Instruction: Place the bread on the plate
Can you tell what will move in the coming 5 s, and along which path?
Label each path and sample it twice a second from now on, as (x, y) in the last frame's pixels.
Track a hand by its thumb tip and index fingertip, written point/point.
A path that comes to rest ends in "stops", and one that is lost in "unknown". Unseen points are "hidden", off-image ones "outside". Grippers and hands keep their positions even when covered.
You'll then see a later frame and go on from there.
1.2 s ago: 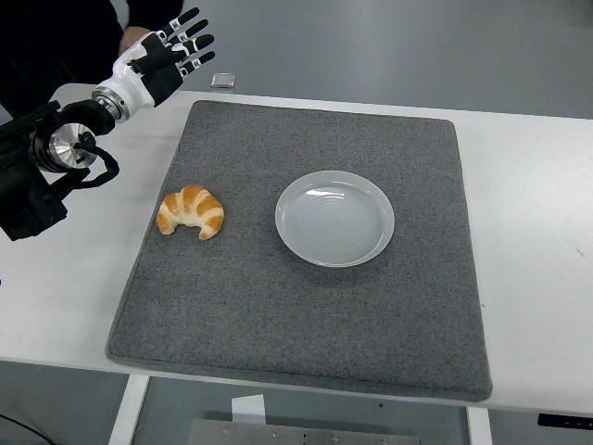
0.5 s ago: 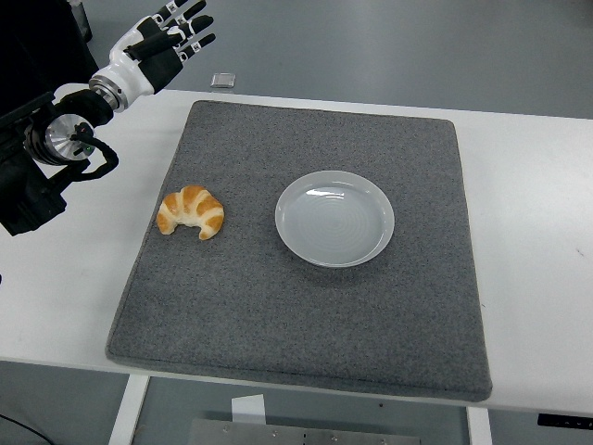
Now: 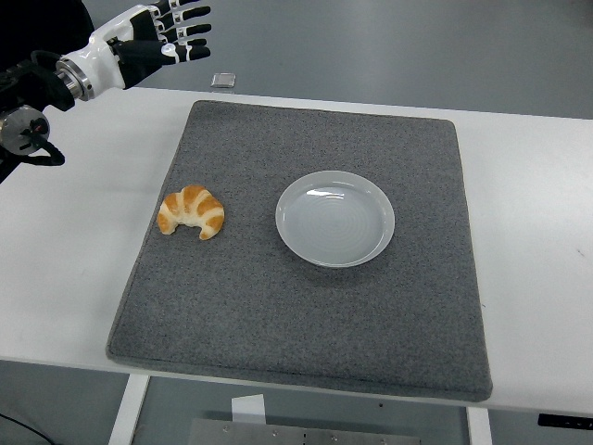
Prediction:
croissant: (191, 210) (191, 210) (191, 210) (191, 210) (191, 210) (191, 210) (191, 210) (191, 208) (192, 185) (206, 120) (231, 52)
black and white robot hand: (209, 52)/(203, 0) (179, 129)/(203, 52) (162, 193)/(207, 122) (170, 207)/(206, 136) (191, 232)/(227, 168) (191, 232)/(226, 175) (196, 230)/(225, 192) (200, 226)/(223, 199) (200, 201)/(223, 178) (214, 138)/(240, 113) (237, 73)/(269, 46)

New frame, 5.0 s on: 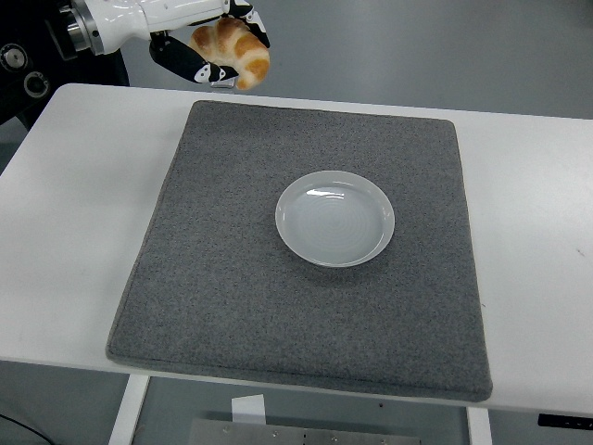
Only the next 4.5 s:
croissant: (231, 52) (318, 79) (323, 130) (324, 174) (328, 202) (332, 216) stops
black and white robot hand: (237, 73)/(269, 46) (322, 99)/(359, 77) (326, 146)/(361, 130) (326, 187)/(359, 174) (331, 214)/(360, 201) (335, 227)/(363, 214) (333, 233)/(373, 205) (332, 208)/(380, 149) (316, 118)/(344, 32) (272, 50)/(274, 6)

